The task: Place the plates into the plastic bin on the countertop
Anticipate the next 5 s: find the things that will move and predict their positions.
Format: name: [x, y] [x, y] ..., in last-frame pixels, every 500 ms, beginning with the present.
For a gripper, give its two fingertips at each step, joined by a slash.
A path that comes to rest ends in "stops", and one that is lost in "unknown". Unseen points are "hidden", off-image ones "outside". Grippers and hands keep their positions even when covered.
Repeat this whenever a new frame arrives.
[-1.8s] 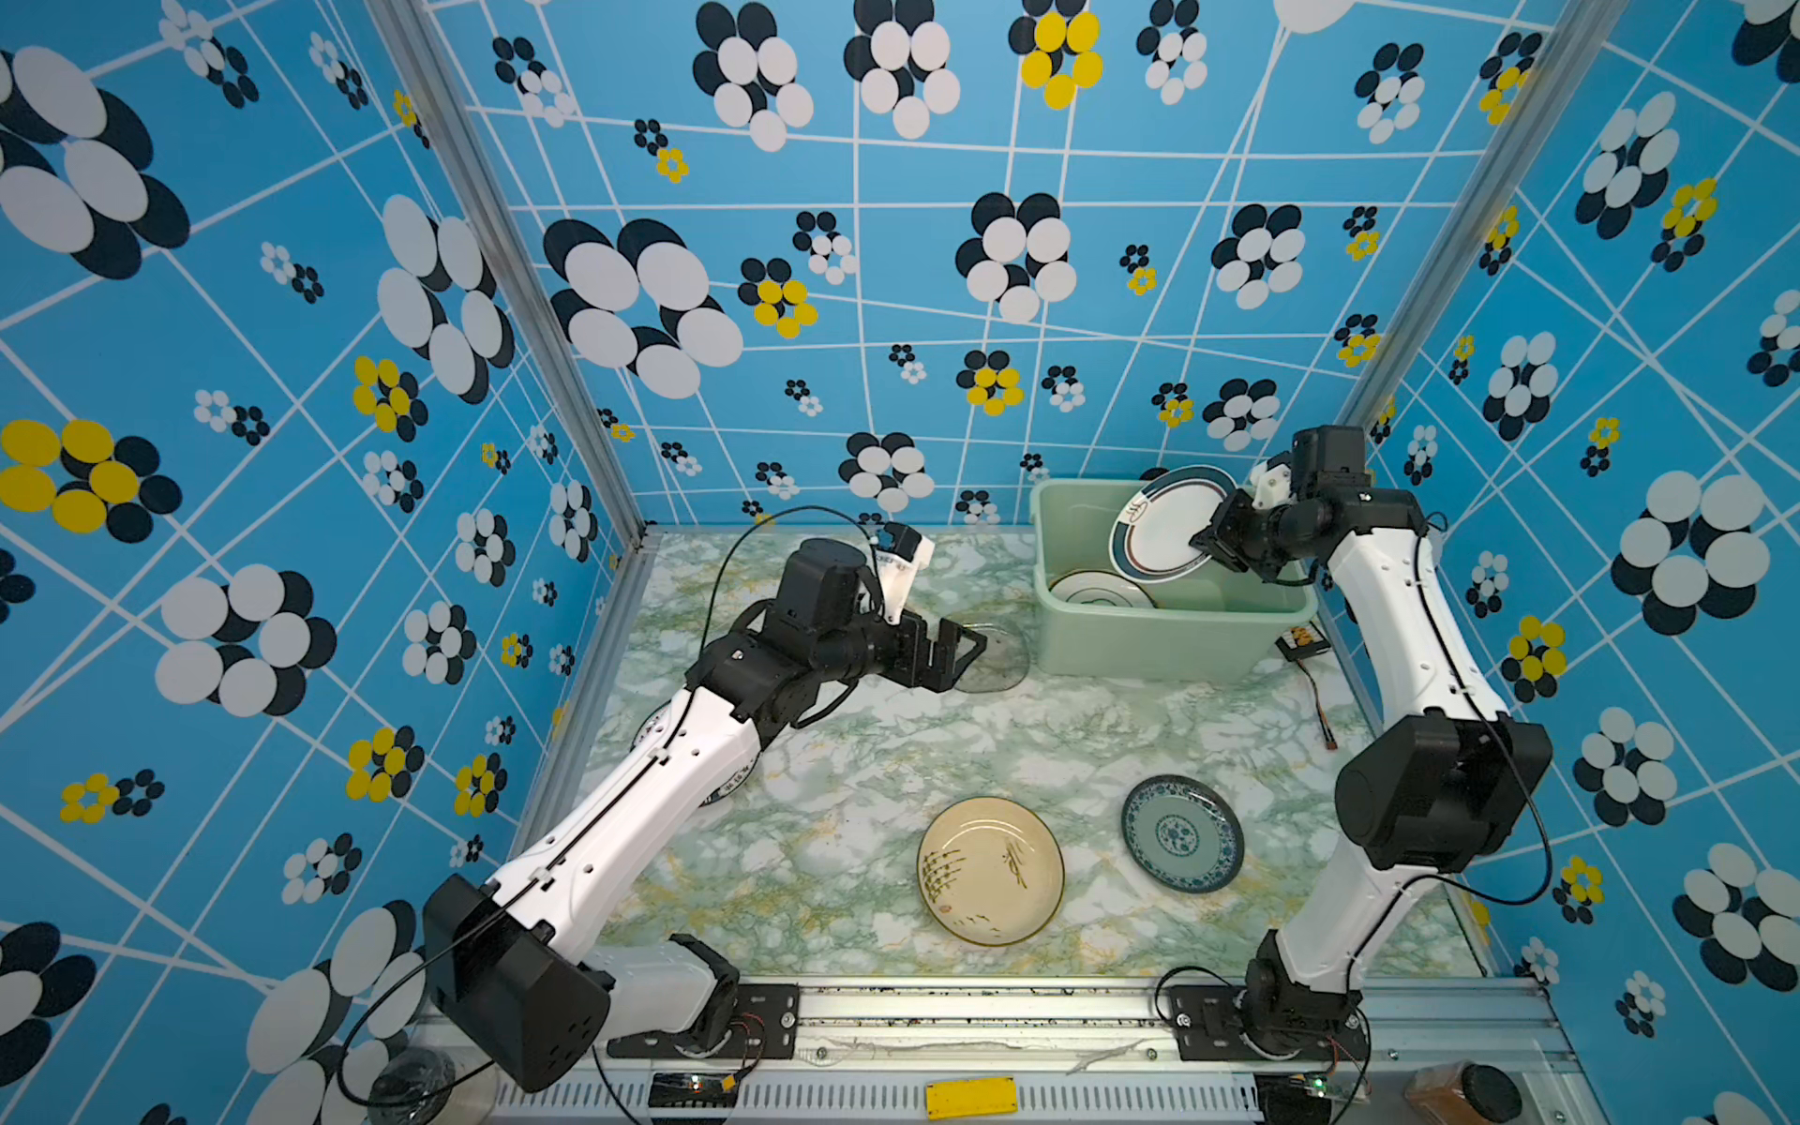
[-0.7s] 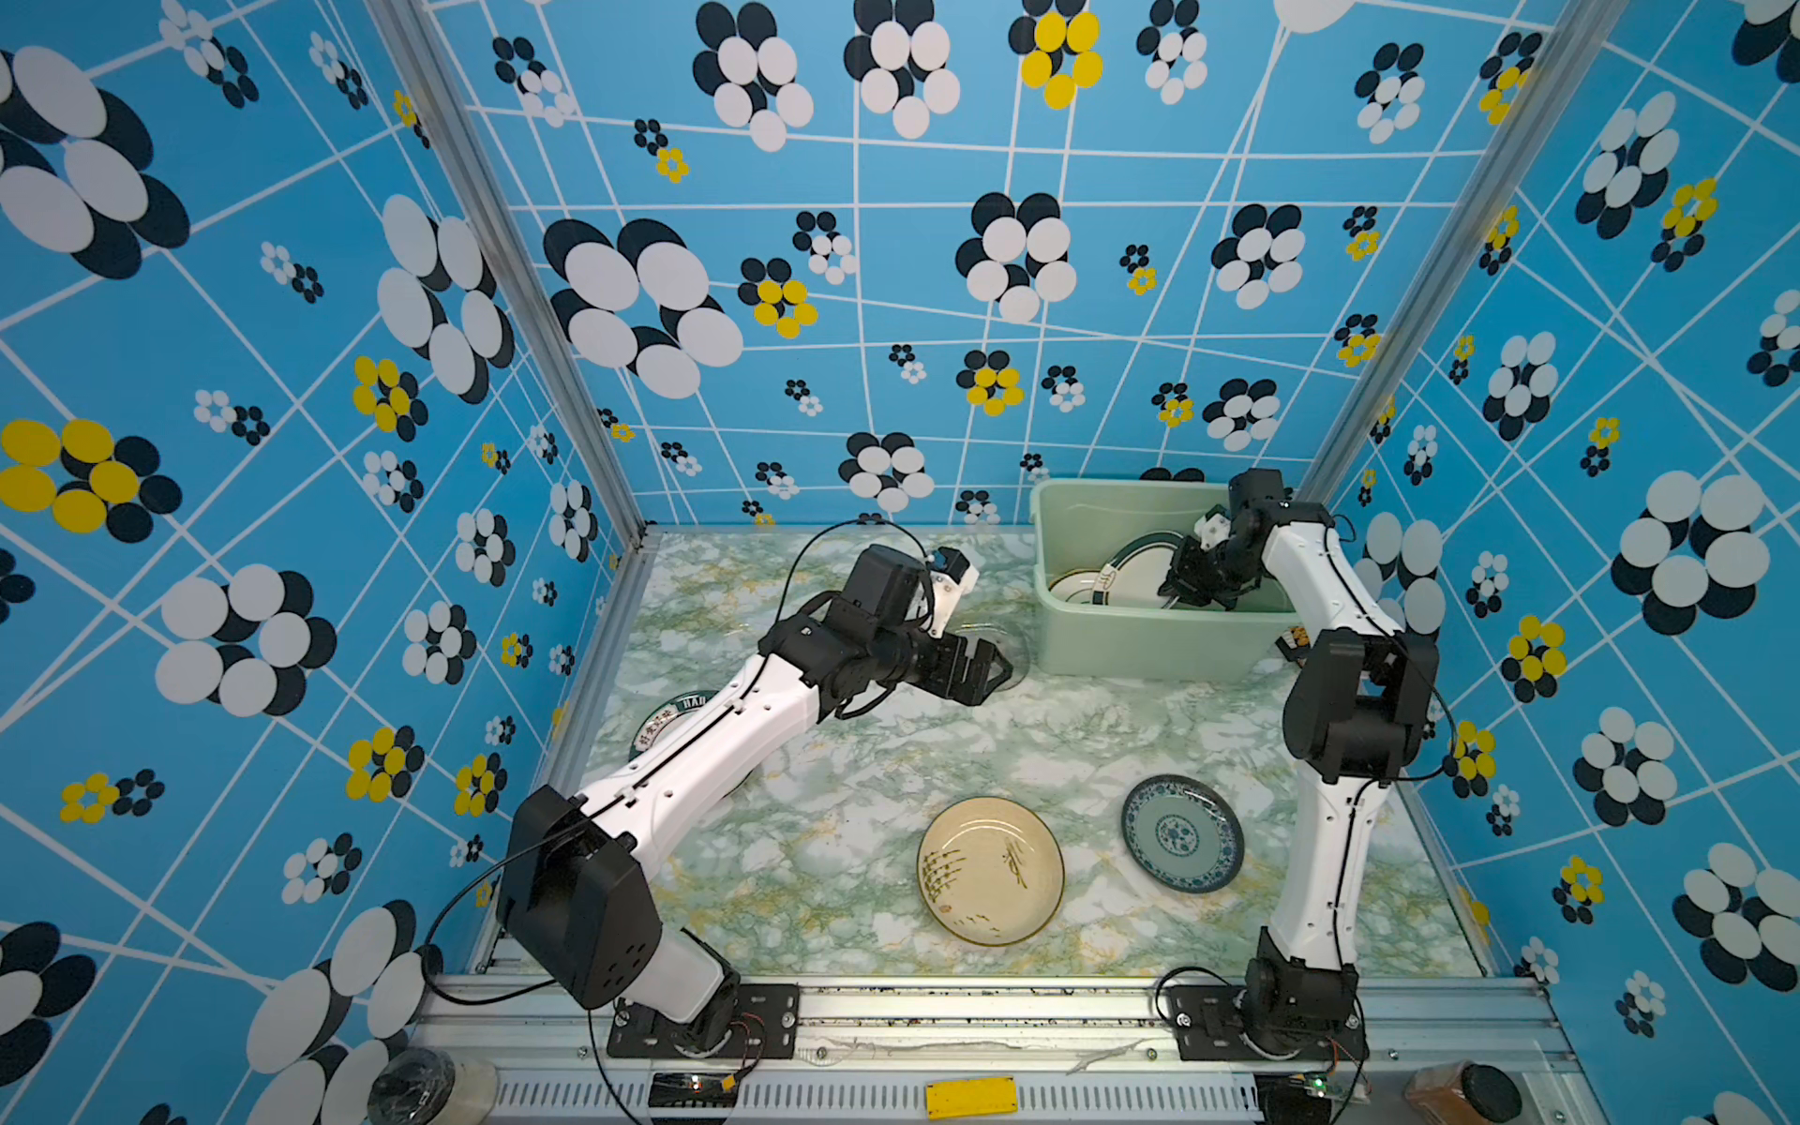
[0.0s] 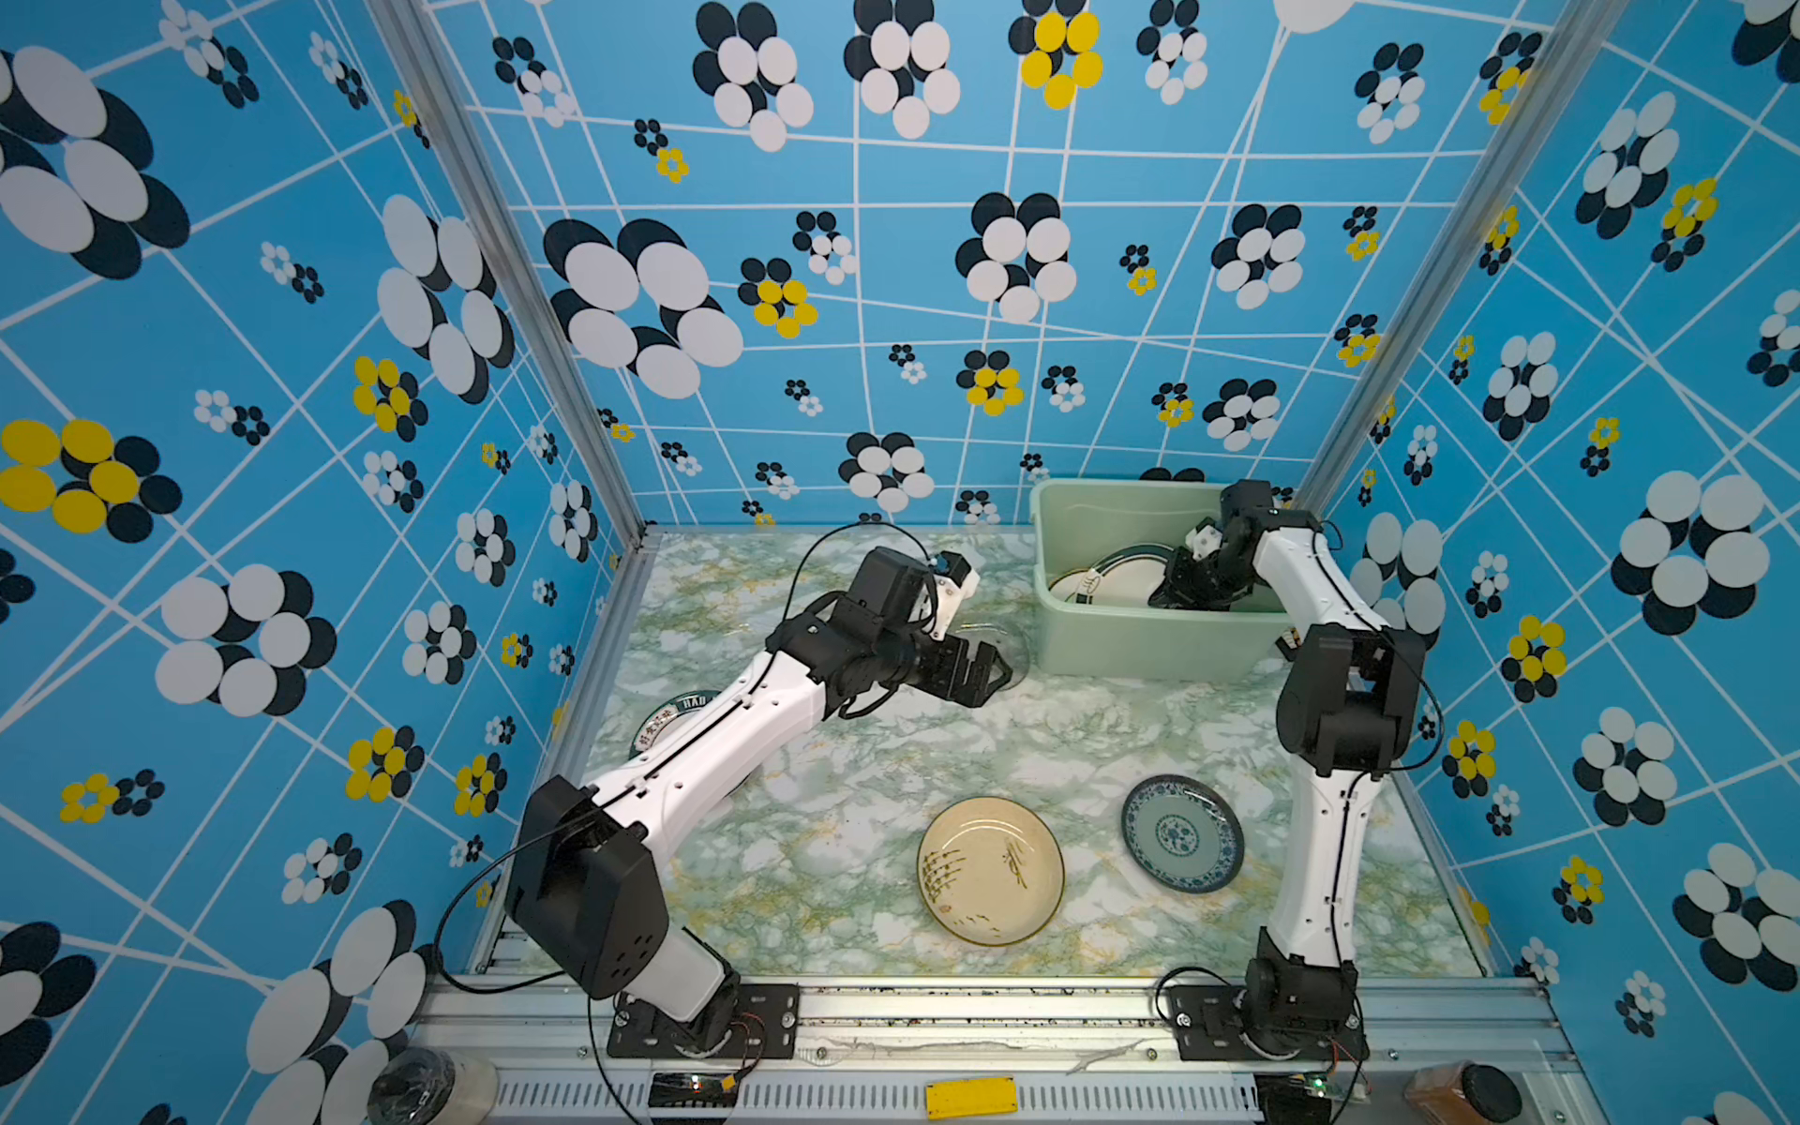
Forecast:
white plate with dark striped rim: [1133, 588] [1119, 593] [1104, 596] [1097, 596] [1094, 599] [1099, 602] [1100, 602] hidden [1100, 602] stops
robot's left gripper: [950, 651]/[1008, 673] [948, 656]/[1006, 677] [949, 660]/[1008, 679] [949, 660]/[1008, 679] [944, 656]/[1004, 675] [919, 630]/[984, 651] [800, 599]/[875, 599] [684, 720]/[760, 678] [665, 800]/[727, 736] [679, 806]/[734, 738] [684, 804]/[738, 735]
robot's right gripper: [1151, 600]/[1160, 607] [1144, 604]/[1161, 614] [1126, 612]/[1149, 620] [1118, 611]/[1147, 619] [1115, 602]/[1157, 610] [1124, 591]/[1173, 599] [1135, 517]/[1184, 532] [1016, 555]/[1054, 579] [806, 689]/[842, 705] [766, 733]/[797, 750] [743, 739]/[771, 757]

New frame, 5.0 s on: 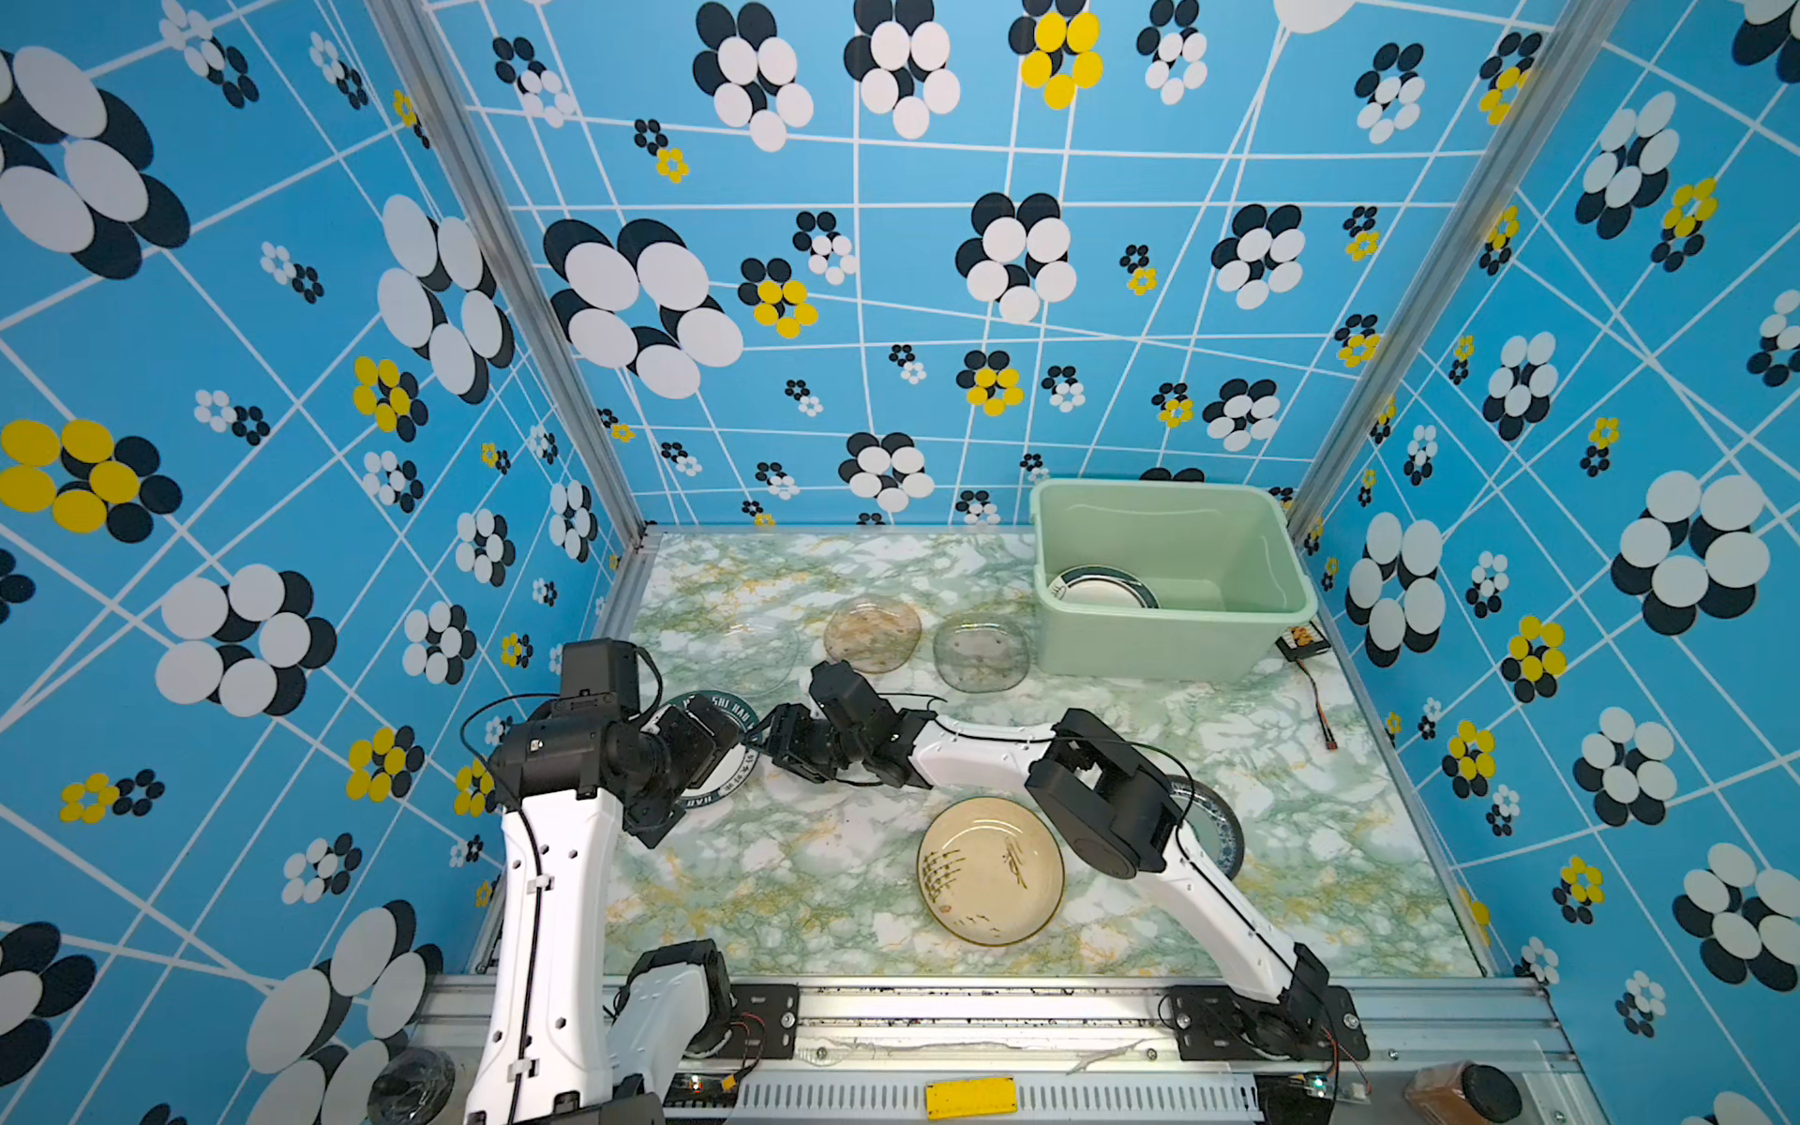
white plate with lettered green rim: [697, 748] [697, 748] [697, 748] [697, 748] [703, 754] [722, 767] [759, 766] [870, 686] [916, 683] [962, 681] [942, 663]
robot's left gripper: [684, 804]/[737, 735] [684, 803]/[737, 734] [684, 802]/[737, 732] [685, 801]/[738, 732] [686, 798]/[739, 729] [688, 790]/[738, 721] [692, 726]/[742, 666] [771, 681]/[841, 668] [831, 696]/[903, 706] [895, 705]/[932, 711] [901, 694]/[914, 693]
robot's right gripper: [743, 738]/[772, 757] [730, 749]/[751, 764] [735, 761]/[743, 768] [739, 766]/[741, 767] [745, 769]/[747, 771] [758, 776]/[760, 777] [804, 779]/[806, 779] [934, 692]/[935, 693] [1011, 687]/[1013, 688] [1025, 707]/[1027, 708] [1005, 696]/[1006, 698]

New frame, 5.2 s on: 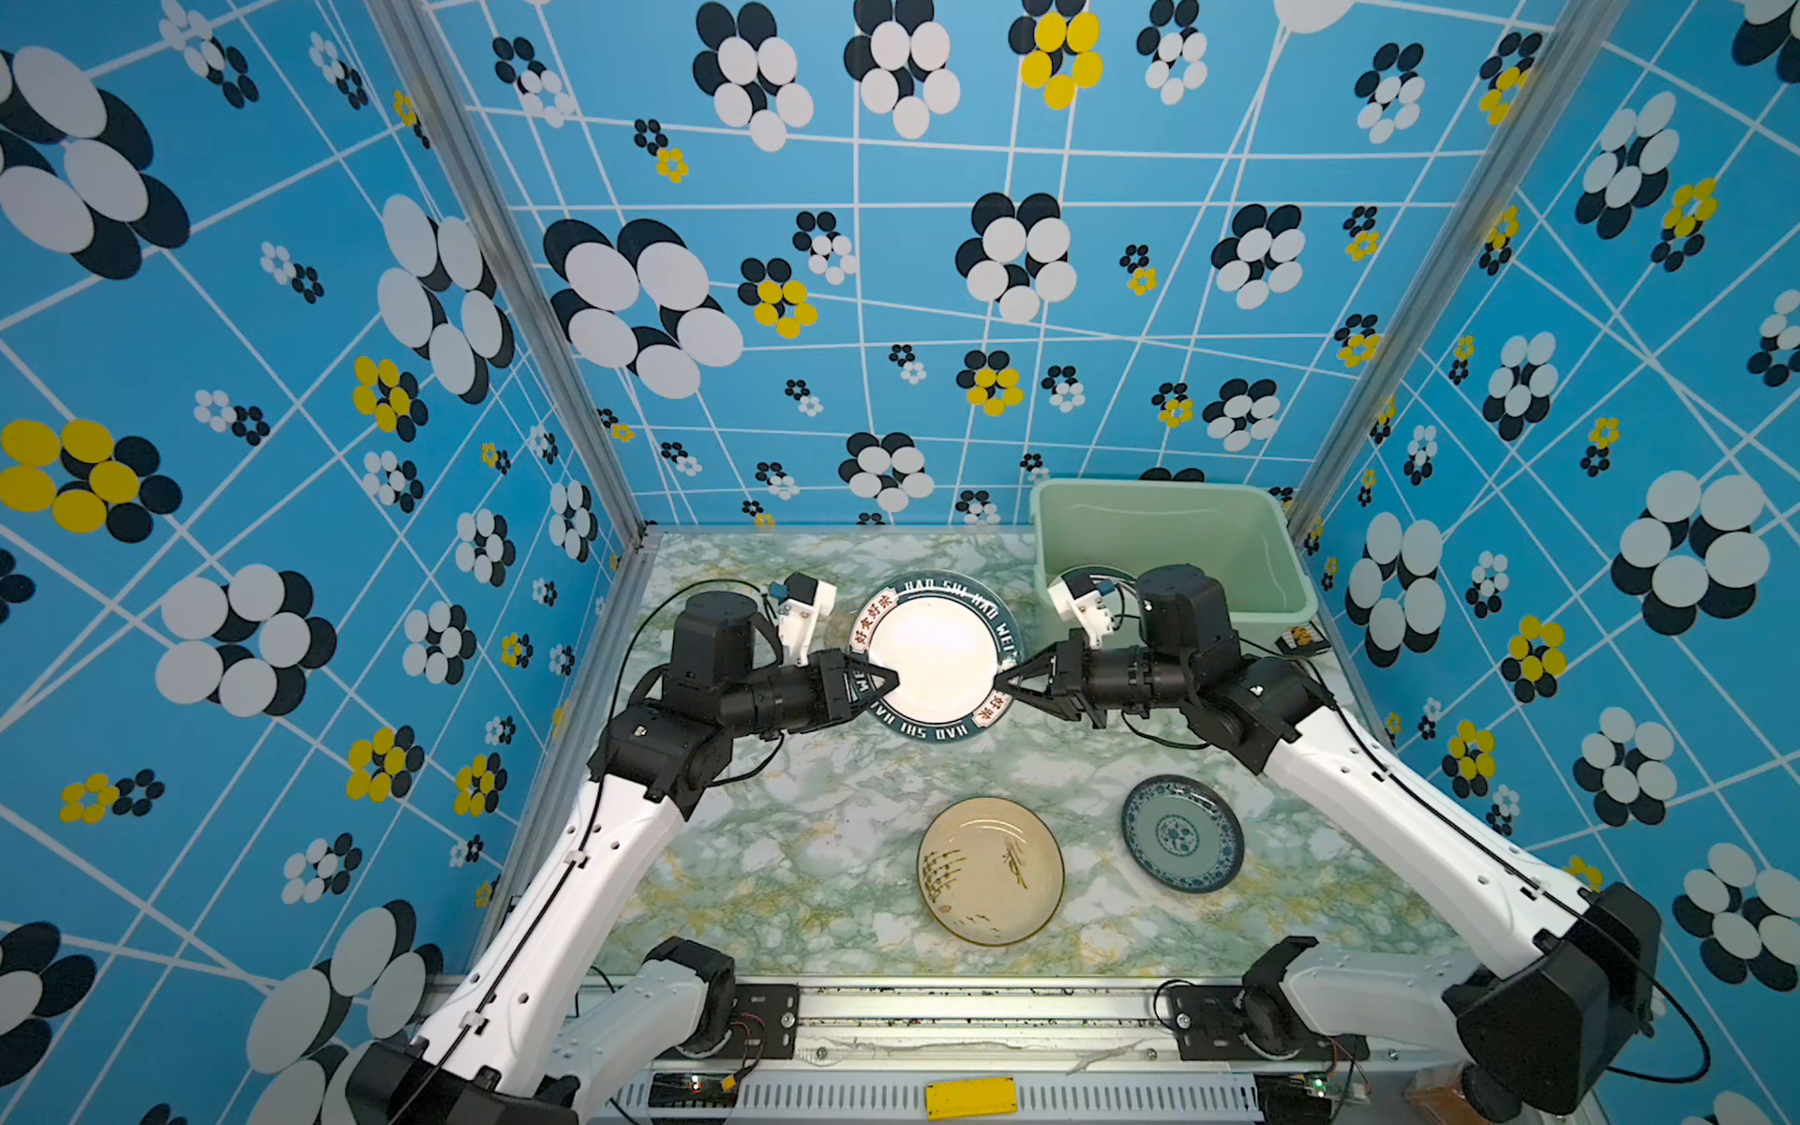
white plate with lettered green rim: [934, 655] [935, 652] [936, 650] [937, 647] [1033, 594] [1130, 540] [1156, 542] [1150, 567] [1138, 586] [1126, 591] [1113, 591]
robot's left gripper: [895, 681]/[900, 680] [891, 676]/[894, 675] [901, 669]/[903, 667] [897, 675]/[908, 660] [853, 655]/[893, 631] [877, 619]/[935, 625] [914, 634]/[974, 647] [919, 626]/[979, 639] stops
robot's right gripper: [995, 684]/[996, 685] [978, 654]/[992, 670] [979, 635]/[983, 641] [982, 632]/[983, 634] [1084, 544]/[1086, 547] [1184, 532]/[1186, 535] [1195, 528]/[1198, 530] [1179, 567]/[1182, 570] [1167, 580]/[1170, 582] [1158, 588]/[1167, 595] [1141, 586]/[1156, 597]

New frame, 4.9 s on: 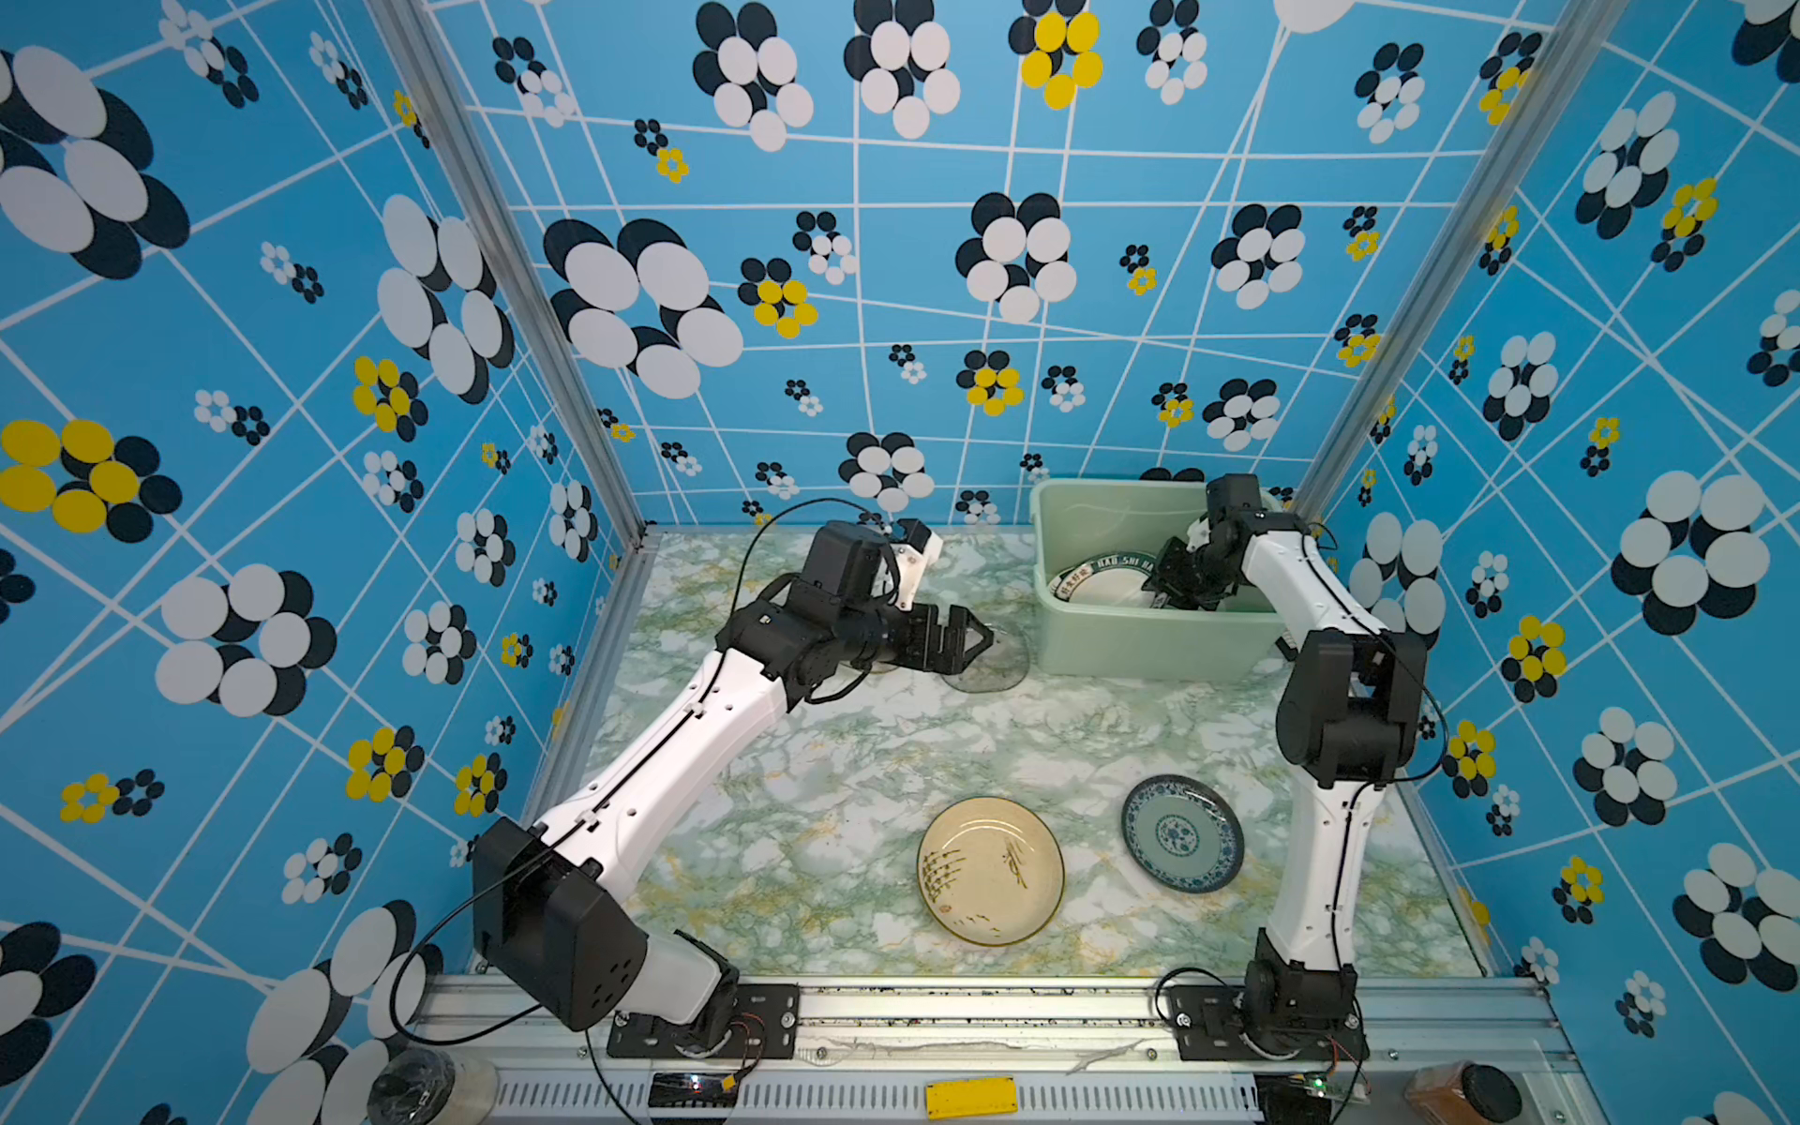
robot's left gripper: [931, 626]/[991, 637] [931, 627]/[990, 637] [930, 629]/[990, 638] [932, 629]/[992, 638] [934, 629]/[994, 637] [934, 628]/[994, 636] [927, 617]/[989, 627] [879, 627]/[946, 643] [830, 741]/[887, 705] [843, 799]/[895, 754] [870, 841]/[927, 800]
robot's right gripper: [1144, 587]/[1158, 597] [1131, 586]/[1155, 602] [1125, 591]/[1156, 609] [1118, 601]/[1156, 619] [1112, 600]/[1162, 621] [1113, 598]/[1168, 619] [1135, 551]/[1196, 572] [1170, 500]/[1227, 534] [1028, 722]/[1083, 736] [1003, 811]/[1056, 814] [1020, 857]/[1059, 860]

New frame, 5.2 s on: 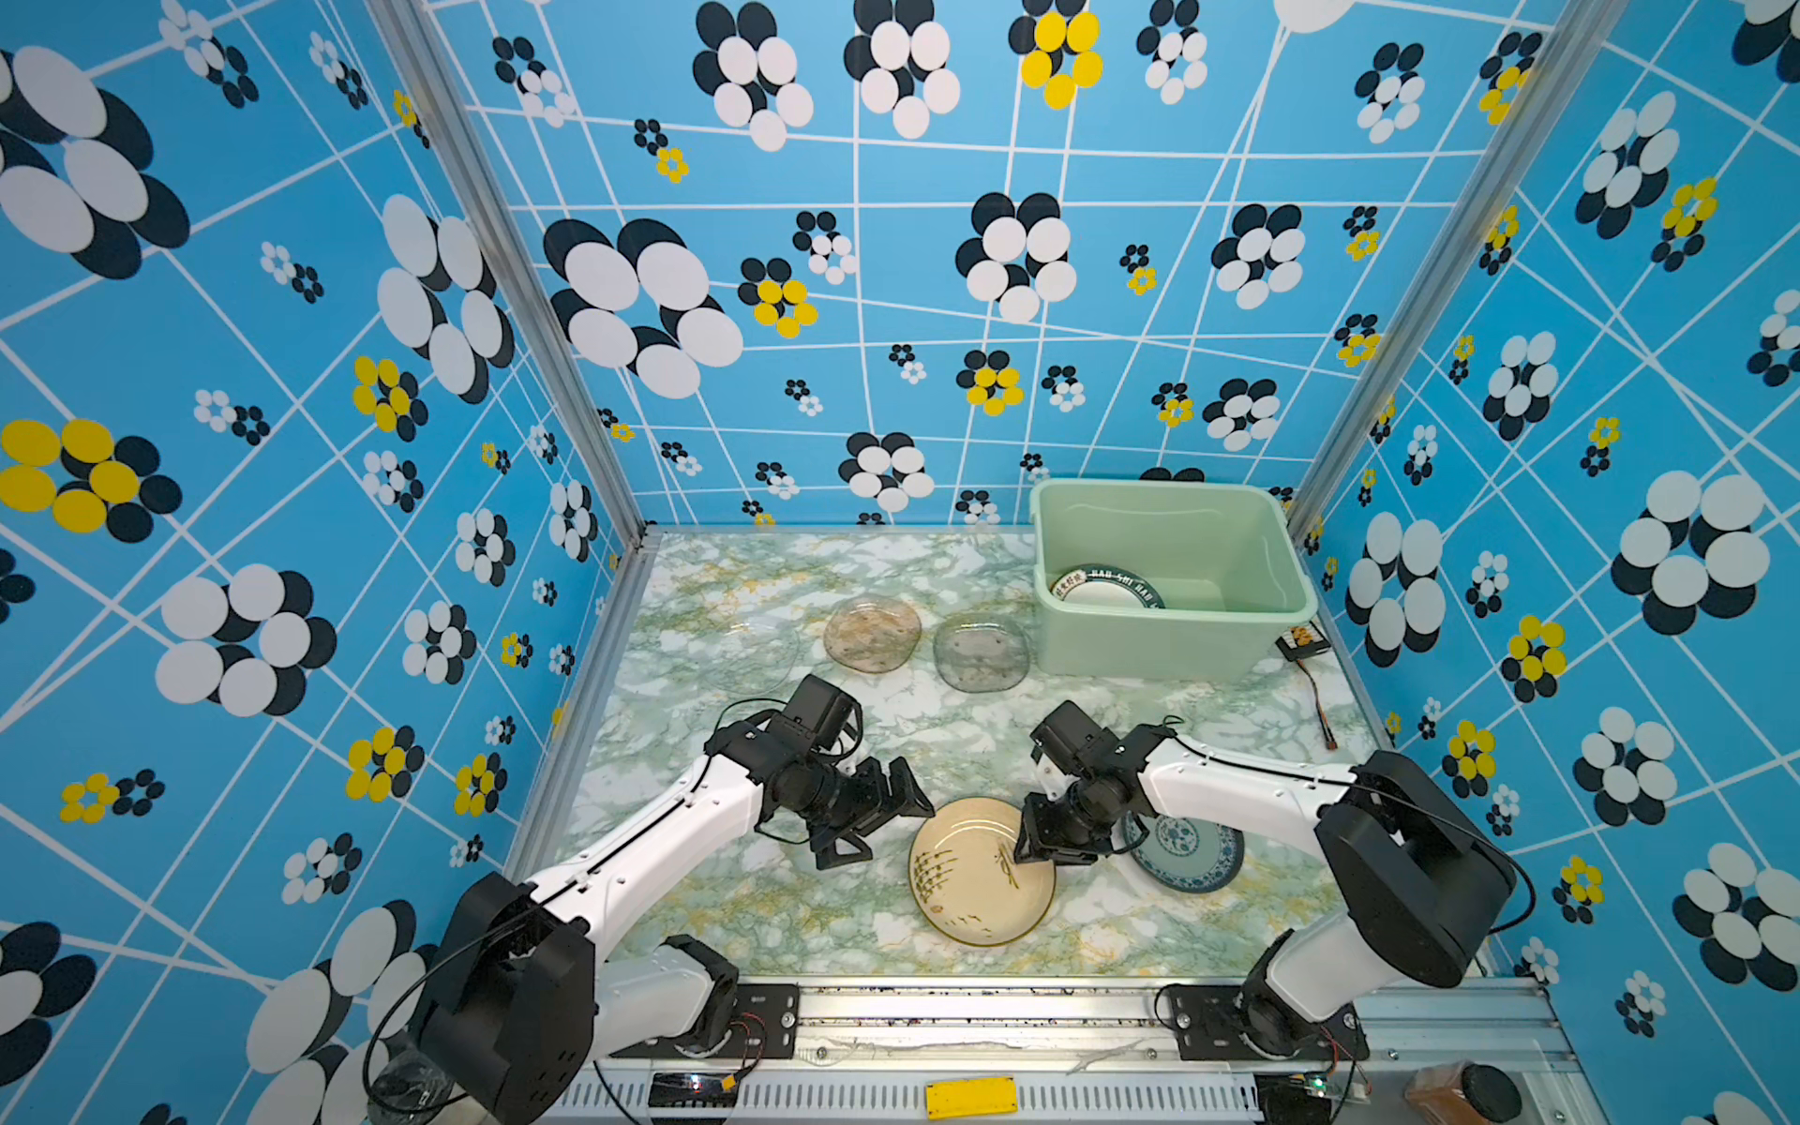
beige plate with plant motif: [982, 869] [956, 864] [973, 841] [991, 779] [1013, 712] [1048, 621] [1056, 565] [1036, 615] [1010, 627] stops
robot's left gripper: [876, 848]/[933, 809] [879, 843]/[936, 804] [861, 799]/[919, 771] [863, 758]/[917, 747] [892, 735]/[936, 729] [902, 700]/[945, 695] [910, 663]/[958, 665] [924, 628]/[966, 628] [954, 630]/[968, 627] [951, 635]/[958, 632] [964, 643]/[968, 638]
robot's right gripper: [1017, 860]/[1042, 863] [1008, 864]/[1014, 865] [1034, 845]/[1038, 846] [1051, 786]/[1055, 787] [1064, 752]/[1068, 753] [1124, 628]/[1128, 631] [1117, 587]/[1121, 589] [1101, 625]/[1105, 627] [1070, 635]/[1074, 636] [1065, 638]/[1070, 639] [1037, 627]/[1058, 646]

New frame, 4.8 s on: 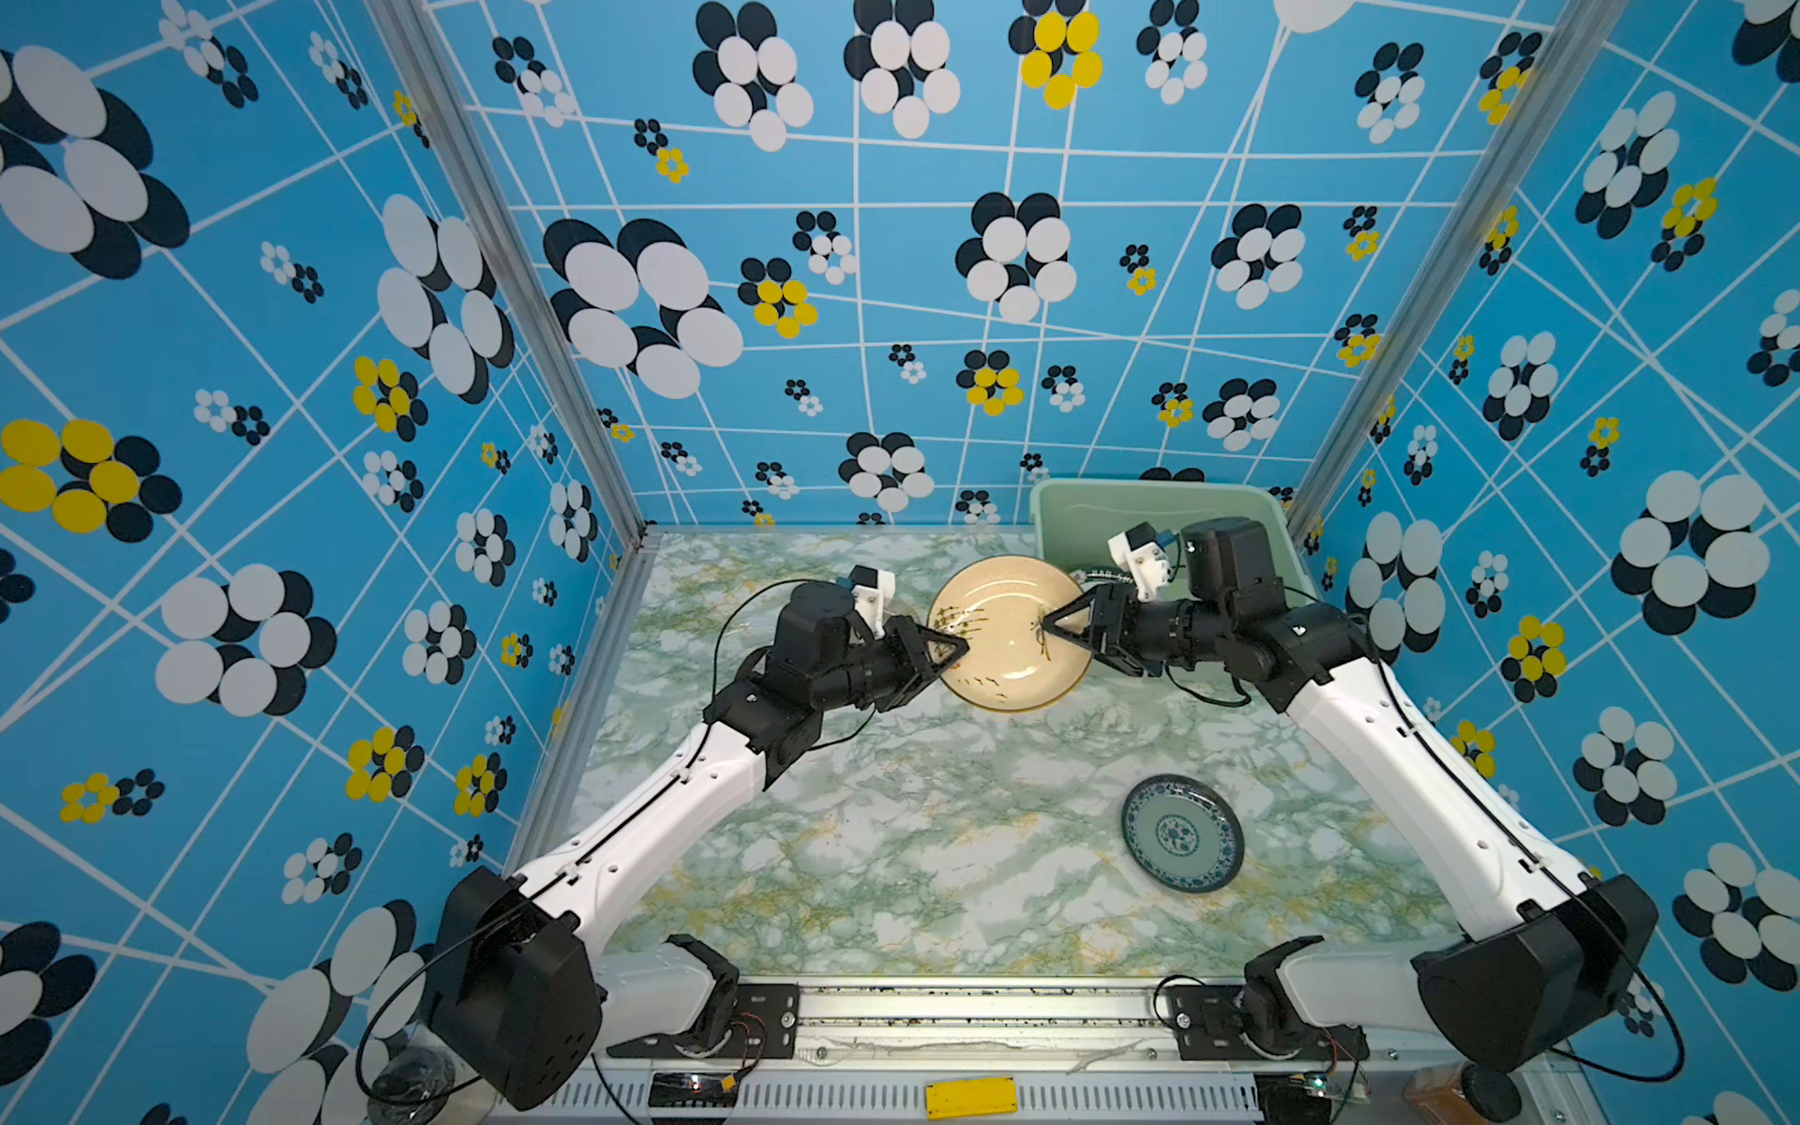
beige plate with plant motif: [1010, 633] [1012, 622] [1032, 605] [1077, 566] [1119, 539] [1134, 539] [1129, 557] [1124, 575] [1117, 585] [1107, 589] [1100, 590]
robot's left gripper: [962, 648]/[966, 643] [967, 643]/[972, 638] [965, 644]/[987, 619] [882, 605]/[927, 591] [890, 625]/[945, 623] [922, 636]/[979, 647] stops
robot's right gripper: [1044, 623]/[1067, 640] [1035, 618]/[1044, 628] [1039, 623]/[1046, 630] [1129, 545]/[1136, 553] [1155, 536]/[1163, 543] [1159, 536]/[1169, 541] [1149, 570]/[1158, 575] [1143, 583]/[1152, 588] [1136, 586]/[1148, 592] [1129, 598]/[1155, 611] [1125, 603]/[1153, 616]

